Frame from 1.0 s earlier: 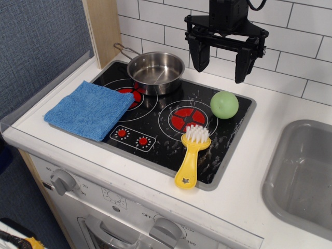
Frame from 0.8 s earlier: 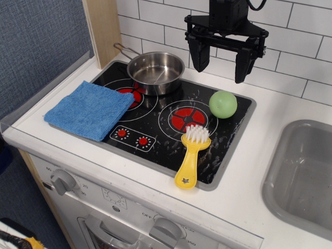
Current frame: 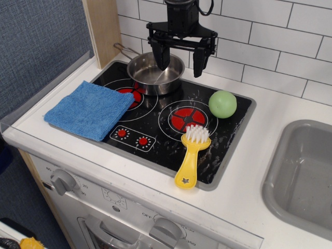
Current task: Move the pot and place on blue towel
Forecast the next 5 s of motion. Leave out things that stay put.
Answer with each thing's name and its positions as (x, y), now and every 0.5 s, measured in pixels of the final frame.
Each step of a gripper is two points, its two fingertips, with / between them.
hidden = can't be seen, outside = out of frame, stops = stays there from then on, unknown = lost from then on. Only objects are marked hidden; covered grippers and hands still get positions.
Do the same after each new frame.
small steel pot: (155, 73) (157, 73) (160, 73) (155, 72) (143, 56) (113, 69) (84, 83) (84, 92) (85, 101) (89, 106) (95, 105)
black robot gripper: (162, 70)/(197, 77) (166, 75)/(193, 82) (178, 81)/(195, 89) (177, 79)/(188, 83) (169, 63)/(177, 66) (140, 75)/(149, 78) (111, 87)/(120, 90) (112, 97)/(120, 100) (113, 106)/(121, 109) (118, 104)/(137, 109) (128, 96)/(163, 103)

